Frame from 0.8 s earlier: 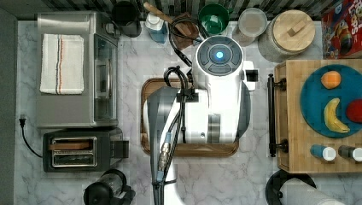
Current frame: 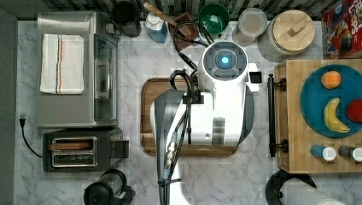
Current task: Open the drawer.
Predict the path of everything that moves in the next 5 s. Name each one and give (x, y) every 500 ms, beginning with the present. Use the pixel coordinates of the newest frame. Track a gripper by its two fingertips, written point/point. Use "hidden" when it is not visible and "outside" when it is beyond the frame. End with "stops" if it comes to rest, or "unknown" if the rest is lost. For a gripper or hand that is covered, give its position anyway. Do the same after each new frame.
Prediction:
wooden drawer with black handle: (319, 117) (319, 117) (319, 117) (319, 117) (319, 117) (319, 117) (319, 117) (319, 117) (319, 117) (316, 117) (297, 117)
gripper: (226, 102)/(204, 84) (234, 100)/(207, 92) (250, 105)/(223, 103) (271, 107)/(244, 107) (288, 98)/(260, 97) (286, 103)/(259, 102) (281, 113)/(257, 112) (277, 117)/(254, 115) (277, 117)/(254, 114) (275, 117)/(252, 113) (254, 114)/(231, 113)

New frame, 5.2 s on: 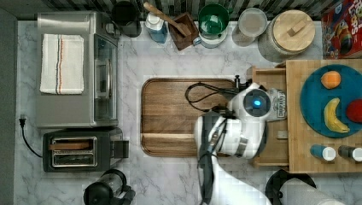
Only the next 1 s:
wooden drawer with black handle: (288, 117) (273, 117) (268, 117)
gripper: (243, 113)/(220, 113) (226, 112)/(203, 112) (220, 112)/(198, 110)

